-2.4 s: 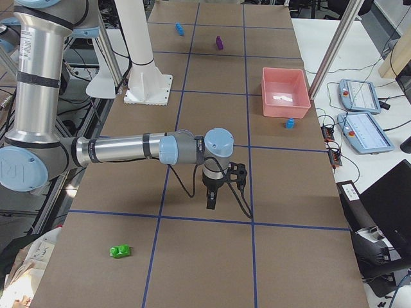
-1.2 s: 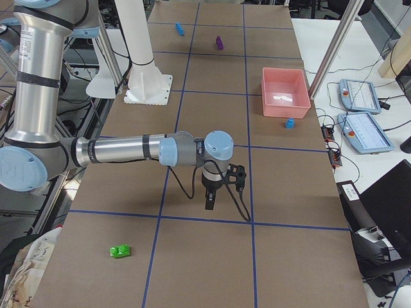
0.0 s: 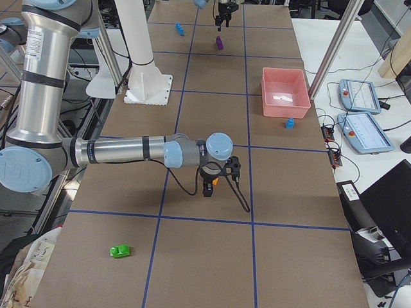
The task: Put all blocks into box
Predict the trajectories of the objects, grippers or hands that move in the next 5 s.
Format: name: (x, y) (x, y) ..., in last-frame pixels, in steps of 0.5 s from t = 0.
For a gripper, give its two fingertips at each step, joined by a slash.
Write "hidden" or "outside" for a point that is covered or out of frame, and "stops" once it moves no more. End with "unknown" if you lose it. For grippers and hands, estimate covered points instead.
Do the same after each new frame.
purple block: (219, 43) (219, 43) (220, 43) (220, 44) (229, 45) (239, 47) (254, 58) (269, 68) (277, 77) (275, 84) (274, 88)
orange block: (213, 180) (213, 180) (213, 180) (213, 180) (213, 180) (213, 180) (212, 179) (211, 178) (211, 178) (211, 178) (222, 165)
robot's left gripper: (226, 28)/(218, 32) (224, 37)/(214, 40) (224, 43)/(214, 46) (222, 45)/(219, 46) (230, 44)/(227, 46) (244, 51)/(242, 53) (264, 61)/(263, 63) (278, 71)/(277, 74) (280, 75)/(279, 78) (280, 72)/(279, 79) (281, 68)/(280, 76)
robot's right gripper: (205, 172)/(206, 192) (204, 172)/(204, 191) (203, 171)/(204, 191) (203, 171)/(204, 191) (202, 171)/(204, 190) (202, 169)/(201, 187) (209, 168)/(208, 185) (211, 164)/(209, 180) (211, 165)/(209, 180) (211, 168)/(210, 183) (214, 171)/(213, 177)

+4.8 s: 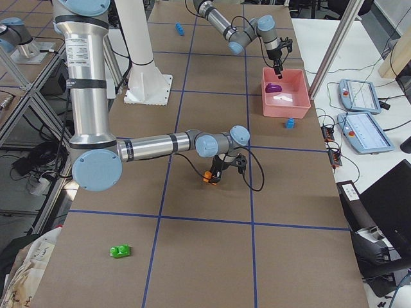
orange block: (211, 178) (234, 152) (256, 127) (265, 115) (274, 103) (277, 99) (277, 99) hidden hidden hidden (277, 99)
long blue block: (180, 29) (180, 29) (180, 29) (180, 29) (180, 29) (180, 29) (180, 29) (180, 29) (180, 29) (187, 32) (198, 36)
robot's left gripper: (281, 71)/(280, 79) (277, 64)/(275, 71) (256, 50)/(253, 57) (233, 34)/(228, 41) (216, 22)/(210, 29) (203, 18)/(196, 23) (190, 24)/(180, 26) (184, 28)/(174, 30) (181, 30)/(177, 31) (183, 32)/(180, 33) (206, 36)/(203, 38)
robot's right gripper: (211, 172)/(210, 182) (226, 159)/(226, 164) (266, 114)/(265, 118) (287, 90)/(285, 95) (284, 84)/(283, 91) (286, 73)/(283, 85) (285, 78)/(281, 91) (279, 92)/(275, 105) (273, 105)/(269, 119) (262, 128)/(259, 144) (233, 165)/(231, 182)

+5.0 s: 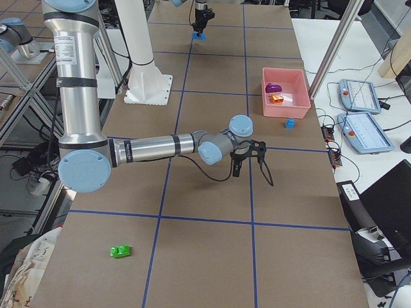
long blue block: (198, 37) (225, 44) (251, 51) (274, 61) (291, 71) (290, 78) (289, 86) (288, 92) stops
green block: (120, 251) (120, 251) (120, 251) (120, 251) (120, 251) (120, 251) (120, 251) (130, 242) (178, 201) (225, 160) (265, 122)
robot's left gripper: (207, 37)/(204, 38) (232, 39)/(230, 41) (257, 51)/(256, 54) (283, 62)/(283, 64) (292, 67)/(293, 70) (291, 70)/(292, 74) (287, 64)/(288, 71) (270, 52)/(269, 58) (253, 33)/(249, 40) (244, 19)/(239, 26) (231, 10)/(227, 16)
robot's right gripper: (232, 166)/(230, 184) (200, 196)/(200, 216) (163, 217)/(163, 239) (145, 229)/(143, 251) (139, 233)/(136, 256) (130, 237)/(127, 260) (121, 241)/(118, 263) (124, 245)/(123, 253) (166, 224)/(166, 232) (231, 175)/(230, 182) (269, 116)/(269, 122)

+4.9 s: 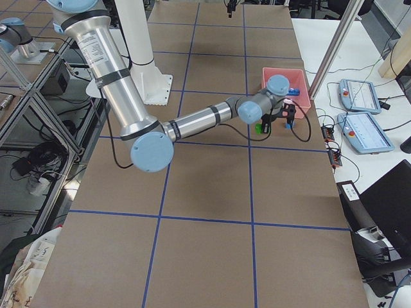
green block: (262, 128) (274, 100) (280, 85) (277, 92) hidden hidden hidden hidden hidden hidden hidden
robot's left gripper: (233, 12)/(229, 19) (226, 6)/(223, 11) (225, 4)/(221, 9) (225, 4)/(221, 9) (225, 4)/(221, 9) (225, 3)/(221, 9) (225, 3)/(221, 8) (224, 2)/(220, 7) stops
robot's right gripper: (262, 129)/(262, 135) (281, 89)/(280, 93) (282, 82)/(281, 87) (292, 82)/(288, 95) (300, 108)/(296, 121) (291, 118)/(287, 130) (287, 118)/(284, 130) (287, 118)/(284, 130) (287, 119)/(284, 131) (286, 124)/(285, 129) (290, 124)/(290, 124)

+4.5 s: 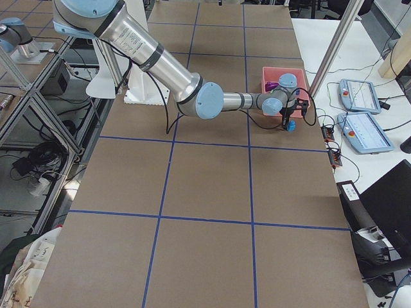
small blue block: (290, 126) (291, 127) (293, 128) (293, 128) (293, 128) (294, 128) (295, 127) (299, 109) (300, 89) (280, 94) (280, 95)
robot's right gripper: (286, 124)/(285, 129) (290, 124)/(290, 124) (292, 121)/(292, 127) (292, 118)/(295, 130) (291, 123)/(293, 134) (292, 123)/(294, 134) (292, 125)/(293, 132) (299, 111)/(301, 115) (294, 85)/(295, 89) (280, 77)/(280, 86) (261, 73)/(260, 84)

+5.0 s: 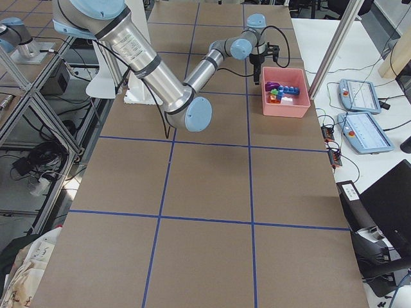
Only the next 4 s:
robot's left gripper: (222, 0)/(219, 5) outside outside outside/(218, 0) outside/(217, 0) outside stops
robot's right gripper: (260, 73)/(259, 85) (239, 96)/(237, 109) (233, 132)/(234, 148) (212, 175)/(213, 196) (199, 192)/(200, 215) stops

